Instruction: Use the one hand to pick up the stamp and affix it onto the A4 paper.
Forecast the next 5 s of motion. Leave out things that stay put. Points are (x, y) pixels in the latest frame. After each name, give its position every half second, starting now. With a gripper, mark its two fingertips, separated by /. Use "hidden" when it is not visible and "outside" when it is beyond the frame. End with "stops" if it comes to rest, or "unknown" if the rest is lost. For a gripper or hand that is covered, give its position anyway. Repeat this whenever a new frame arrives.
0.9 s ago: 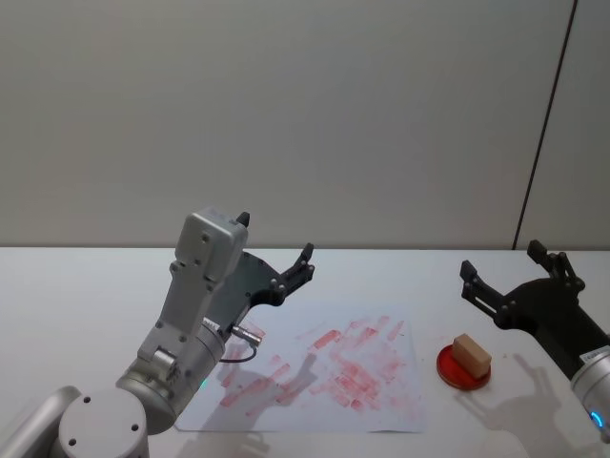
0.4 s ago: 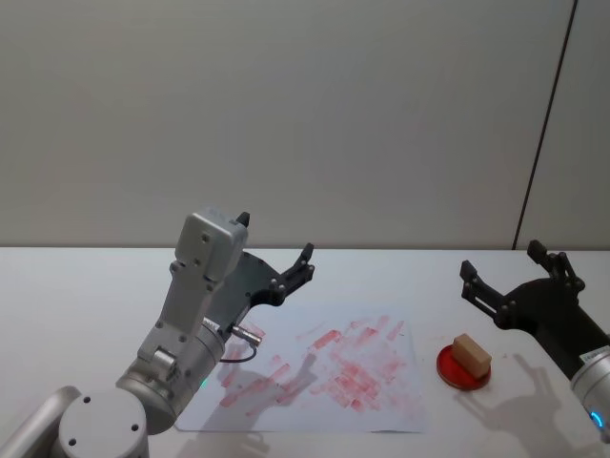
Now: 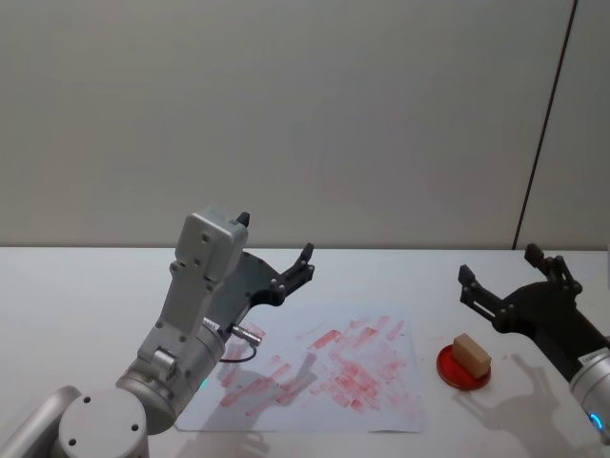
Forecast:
wooden stamp block: (472, 356) (472, 356) (472, 356) (472, 356) (472, 354) (466, 337) (438, 325) (414, 346) (403, 370) (404, 383) (405, 378)
robot's right gripper: (466, 273)/(528, 252) (457, 307)/(513, 282) (448, 340)/(499, 311) (450, 358)/(491, 334) (461, 356)/(480, 345) (462, 339)/(473, 333) (432, 322)/(443, 315) (403, 344)/(413, 336) (396, 373)/(406, 365) (399, 387)/(409, 378) (399, 390)/(409, 381)

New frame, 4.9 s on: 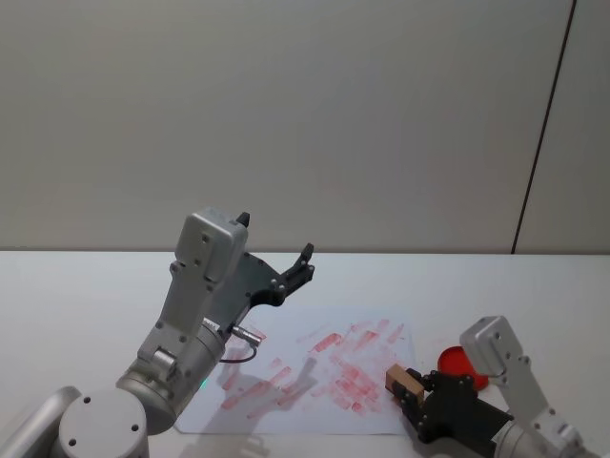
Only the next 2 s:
wooden stamp block: (404, 385) (408, 354) (438, 337) (465, 326) (474, 340)
robot's right gripper: (399, 391)/(409, 382) (404, 353)/(414, 345) (435, 315)/(447, 308) (461, 327)/(472, 320) (468, 342)/(479, 336)

